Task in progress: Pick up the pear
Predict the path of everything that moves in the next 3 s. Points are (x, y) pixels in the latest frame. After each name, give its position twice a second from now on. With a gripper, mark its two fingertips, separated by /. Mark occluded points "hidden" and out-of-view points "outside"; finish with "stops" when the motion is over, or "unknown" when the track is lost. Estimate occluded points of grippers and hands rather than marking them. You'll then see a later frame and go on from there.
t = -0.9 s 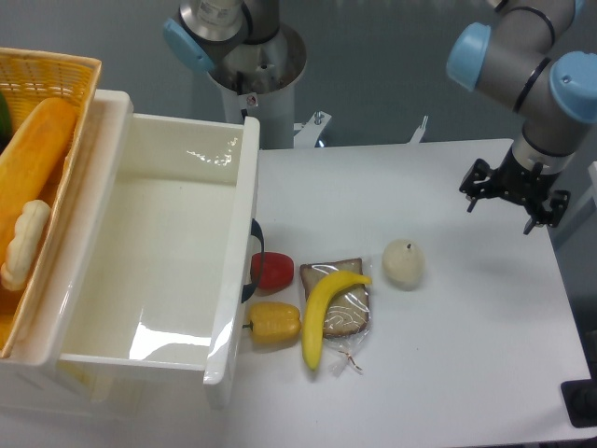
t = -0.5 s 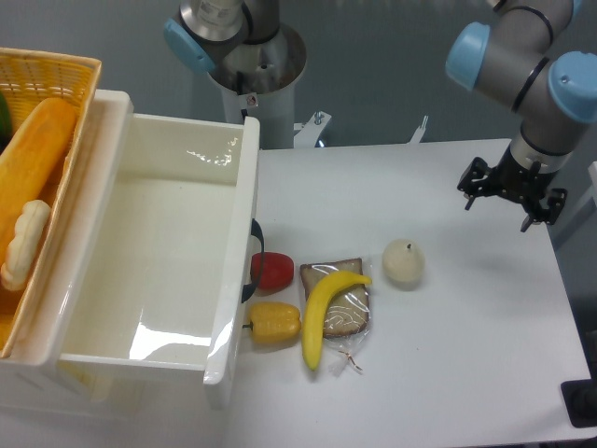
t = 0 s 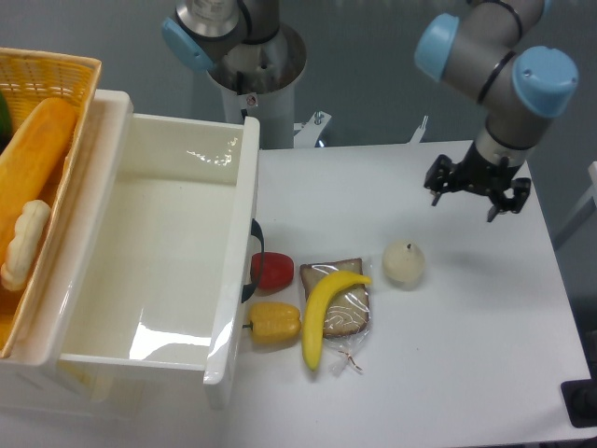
pale round pear: (403, 262) (403, 262) (403, 262) (403, 262) (402, 266) (414, 265) (422, 264)
gripper: (489, 214)/(437, 201) (454, 237)/(403, 223) (429, 249)/(394, 238) (418, 252)/(393, 243) (412, 247)/(407, 245) (412, 244)/(412, 244) (445, 240)/(445, 240)

